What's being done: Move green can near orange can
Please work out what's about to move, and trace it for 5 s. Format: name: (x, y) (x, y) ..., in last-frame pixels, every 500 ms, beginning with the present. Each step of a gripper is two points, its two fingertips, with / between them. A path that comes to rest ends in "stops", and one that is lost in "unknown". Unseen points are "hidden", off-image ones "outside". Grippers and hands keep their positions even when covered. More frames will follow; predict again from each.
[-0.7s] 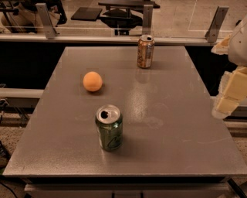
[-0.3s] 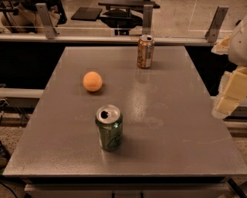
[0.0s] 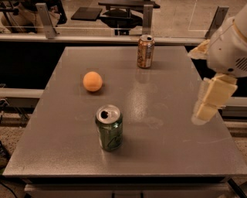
green can: (109, 128) (109, 128) (109, 128) (109, 128) (109, 128) (109, 128) (113, 121) (118, 110) (123, 100) (140, 77) (152, 67)
robot gripper: (198, 121)/(189, 55) (171, 130)/(158, 61) (153, 138)/(139, 69) (141, 146)/(125, 78) (128, 153)/(111, 87) (122, 151)/(107, 93) (121, 139)/(110, 91) (122, 122)/(115, 86) (123, 105)/(120, 80) (138, 80)/(139, 60) (150, 69)/(153, 52)

